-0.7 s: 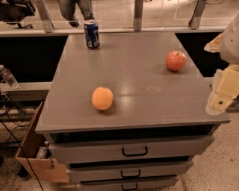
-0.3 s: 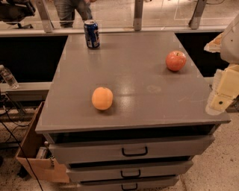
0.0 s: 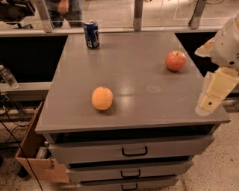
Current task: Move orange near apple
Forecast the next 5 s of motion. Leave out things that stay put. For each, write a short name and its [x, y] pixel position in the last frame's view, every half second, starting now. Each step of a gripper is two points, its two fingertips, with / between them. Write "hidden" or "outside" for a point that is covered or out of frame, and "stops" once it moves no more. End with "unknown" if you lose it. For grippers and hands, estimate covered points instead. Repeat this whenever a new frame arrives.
orange: [102, 98] [102, 98] [102, 98] [102, 98] [102, 99] [102, 99] [102, 100] [113, 83] [120, 77] [133, 73] [160, 64]
robot gripper: [201, 113]/[196, 53] [167, 115]/[162, 63] [136, 116]/[133, 68] [119, 118]/[121, 72] [109, 117]/[114, 77] [103, 113]/[109, 83] [97, 110]/[103, 89] [107, 93]/[113, 73] [114, 87]/[121, 66] [126, 82]/[134, 62] [153, 72]/[162, 54]

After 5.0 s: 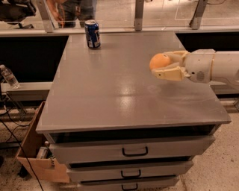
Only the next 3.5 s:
orange: [160, 64] [176, 63] [182, 65] [185, 68] [187, 71] [187, 73] [185, 74] [184, 74]
robot gripper: [153, 72]/[162, 54] [168, 70]/[178, 54] [175, 71]/[185, 56] [177, 74]/[187, 59] [179, 76]/[189, 62] [180, 79]/[191, 65] [179, 85]/[192, 65] [182, 88]/[202, 61]

